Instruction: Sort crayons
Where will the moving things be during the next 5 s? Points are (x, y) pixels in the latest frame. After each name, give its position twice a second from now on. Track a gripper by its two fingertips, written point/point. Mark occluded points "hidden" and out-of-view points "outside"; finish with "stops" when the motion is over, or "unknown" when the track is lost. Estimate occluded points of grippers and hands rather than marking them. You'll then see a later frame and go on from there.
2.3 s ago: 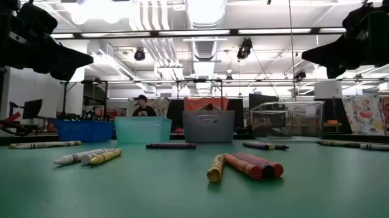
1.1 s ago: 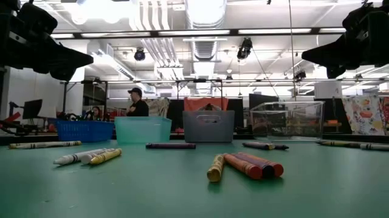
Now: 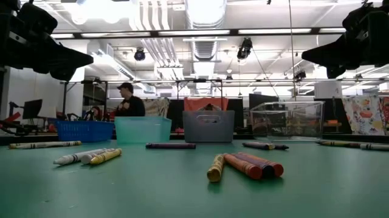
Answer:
robot's left gripper: (92, 60)/(92, 60) (92, 60)/(92, 60) (92, 60)/(92, 60) (91, 6)/(91, 6) (102, 11)/(102, 11) (130, 8)/(130, 8) (135, 53)/(135, 53) (132, 46)/(132, 46) (138, 25)/(138, 25) (133, 27)/(133, 27) (130, 27)/(130, 27)
robot's right gripper: (301, 68)/(301, 69) (301, 68)/(301, 69) (301, 68)/(301, 69) (297, 50)/(297, 51) (293, 58)/(294, 59) (335, 86)/(336, 86) (347, 98)/(347, 98) (326, 102)/(326, 102) (310, 107)/(311, 108) (318, 120)/(325, 121) (324, 137)/(333, 135)

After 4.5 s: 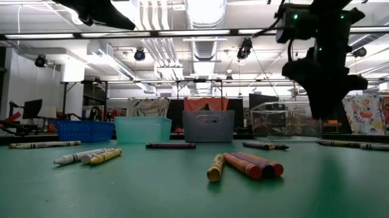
dark crayon: (337, 144) (337, 144) (337, 144) (336, 143) (312, 115) (272, 79) (242, 65) (254, 84) (275, 102) (289, 115) (287, 124)
robot's right gripper: (318, 120)/(325, 121) (324, 137)/(333, 135) (324, 147)/(330, 145) (324, 147)/(325, 147) (308, 124)/(308, 124) (250, 65)/(250, 65) (228, 60)/(228, 60) (254, 81)/(254, 81) (278, 104)/(278, 104) (280, 116)/(280, 116) (278, 120)/(278, 120)

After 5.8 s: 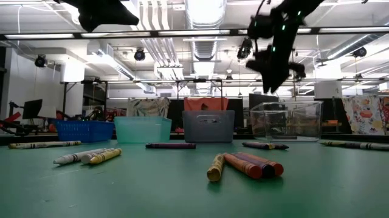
white crayon: (46, 145) (46, 145) (46, 145) (46, 145) (46, 145) (46, 145) (47, 145) (49, 145) (63, 133) (97, 106) (133, 95)
robot's left gripper: (138, 22)/(138, 22) (128, 30)/(128, 30) (52, 102)/(52, 102) (52, 111)/(52, 111) (55, 121)/(57, 123) (54, 131)/(58, 133) (52, 143)/(55, 145) (54, 145)/(56, 147) (62, 140)/(62, 140) (104, 97)/(104, 97) (140, 94)/(140, 94)
robot's right gripper: (265, 92)/(270, 92) (259, 55)/(261, 57) (249, 31)/(249, 35) (242, 34)/(242, 37) stops

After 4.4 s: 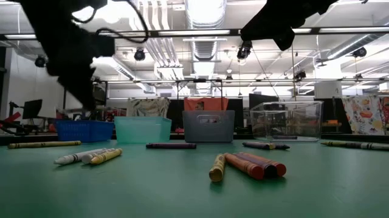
white crayon: (89, 110) (130, 90) (140, 111) (139, 120) hidden hidden hidden hidden hidden hidden hidden
robot's left gripper: (95, 106)/(95, 106) (134, 90)/(134, 90) (140, 114)/(140, 114) (139, 118)/(140, 118) (142, 111)/(143, 111) (142, 76)/(143, 75) (137, 57)/(136, 54) (130, 79)/(129, 77) (70, 109)/(70, 109) (69, 120)/(68, 120) (66, 131)/(66, 132)
robot's right gripper: (241, 36)/(241, 39) (241, 36)/(241, 39) (241, 36)/(241, 39) (241, 36)/(241, 39) (241, 36)/(241, 39) (241, 36)/(241, 39) (240, 35)/(241, 39) (243, 38)/(244, 42) (241, 51)/(242, 54) (238, 57)/(239, 59) (234, 58)/(235, 60)

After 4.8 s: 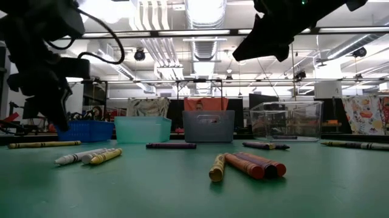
yellow crayon: (57, 144) (57, 144) (57, 144) (54, 144) (54, 144) (56, 144) (59, 144) (63, 144) (87, 119) (132, 46) (157, 12)
robot's left gripper: (66, 128)/(66, 128) (66, 133)/(66, 134) (65, 138)/(65, 139) (64, 141)/(65, 142) (63, 137)/(63, 137) (56, 141)/(57, 141) (62, 145)/(63, 145) (62, 148)/(62, 148) (85, 123)/(85, 123) (144, 18)/(144, 18) (163, 5)/(163, 5)
robot's right gripper: (234, 58)/(235, 60) (234, 58)/(235, 60) (234, 58)/(235, 60) (234, 58)/(235, 60) (234, 58)/(235, 60) (234, 58)/(235, 60) (234, 58)/(235, 60) (234, 58)/(235, 60) (234, 58)/(235, 60) (196, 31)/(197, 34) outside

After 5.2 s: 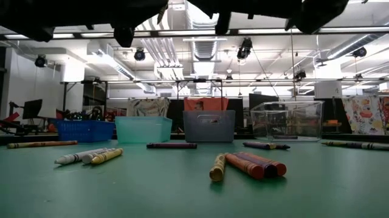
yellow crayon: (163, 10) (167, 12) (168, 15) (189, 64) (210, 113) hidden hidden hidden hidden hidden hidden
robot's left gripper: (166, 3)/(166, 3) (168, 5)/(168, 5) (163, 1)/outside (146, 17)/(147, 11) (133, 22)/(134, 18) (127, 45)/(130, 44) (131, 46)/(133, 45) (136, 65)/(138, 65) (134, 86)/(136, 86) (133, 85)/(135, 85) (113, 87)/(114, 85)
robot's right gripper: outside outside outside (196, 73)/(196, 73) (205, 112)/(206, 112) (200, 111)/(203, 111) (203, 89)/(207, 89) (217, 72)/(219, 74) (221, 69)/(223, 70) (219, 71)/(221, 72) (221, 73)/(222, 74)

